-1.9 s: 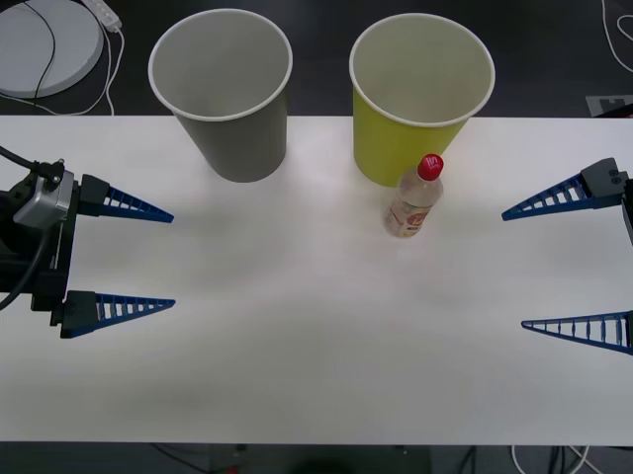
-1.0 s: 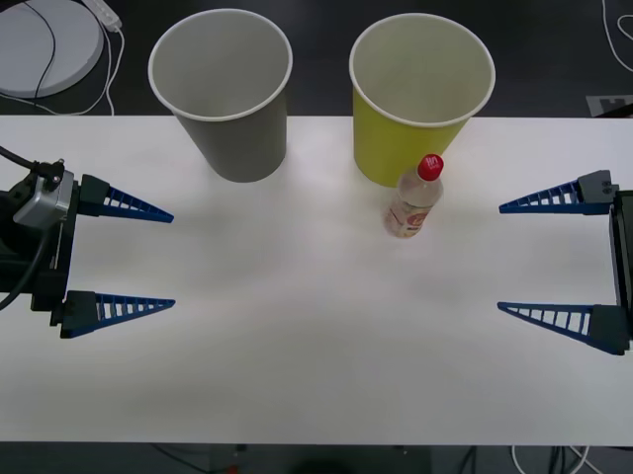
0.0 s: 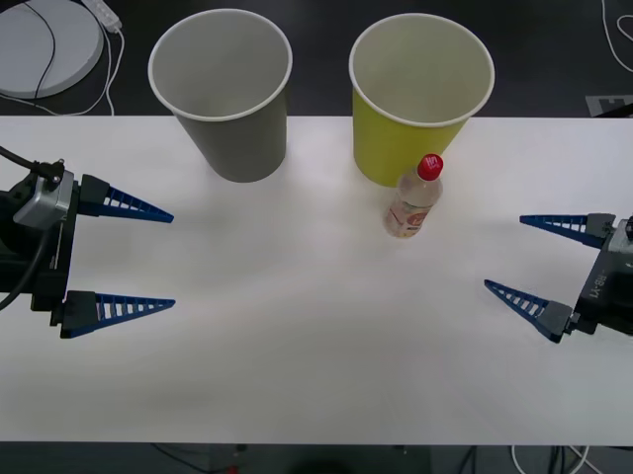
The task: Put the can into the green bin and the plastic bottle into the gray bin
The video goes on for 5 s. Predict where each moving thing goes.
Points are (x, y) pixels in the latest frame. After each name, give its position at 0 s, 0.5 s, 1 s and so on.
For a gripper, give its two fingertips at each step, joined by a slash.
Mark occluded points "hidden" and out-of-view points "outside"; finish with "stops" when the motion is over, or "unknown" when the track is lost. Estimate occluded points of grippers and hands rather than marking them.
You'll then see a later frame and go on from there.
clear plastic bottle with red cap: (413, 199) (413, 199) (413, 199) (413, 199) (413, 199) (413, 199) (415, 199) (422, 202) (443, 210) (463, 213) (471, 207)
robot's right gripper: (488, 282)/(520, 223) (456, 260)/(500, 218) (424, 239)/(472, 202) (419, 230)/(466, 195) (402, 219)/(449, 186) (389, 206)/(435, 174) (392, 198)/(416, 182) (399, 193)/(411, 185) (418, 209)/(429, 200) (448, 211)/(458, 200) (444, 207)/(454, 194)

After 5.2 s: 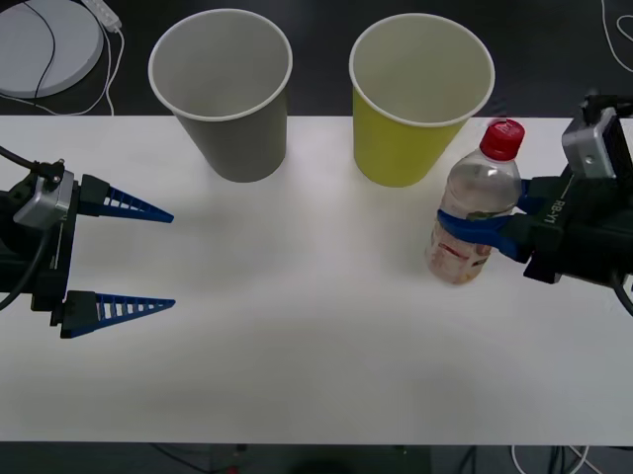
clear plastic bottle with red cap: (475, 204) (474, 187) (463, 158) (437, 115) (381, 64) (320, 24) (282, 7) (243, 1) (212, 0) (211, 35) (226, 90)
robot's right gripper: (444, 207)/(455, 193) (442, 195)/(453, 179) (429, 172)/(439, 155) (409, 130)/(419, 113) (351, 63)/(361, 45) (289, 23)/(302, 8) (261, 11)/outside outside outside outside (143, 0)/outside

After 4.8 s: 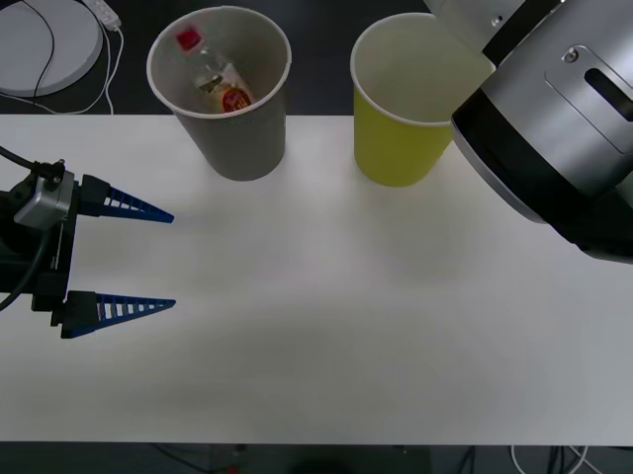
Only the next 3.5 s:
clear plastic bottle with red cap: (218, 79) (237, 107) (249, 123) stops
robot's right gripper: outside (148, 3)/outside outside (257, 20)/outside (344, 83)/(375, 13) (393, 172)/(415, 91) (443, 241)/(444, 148) (490, 289)/(482, 190)

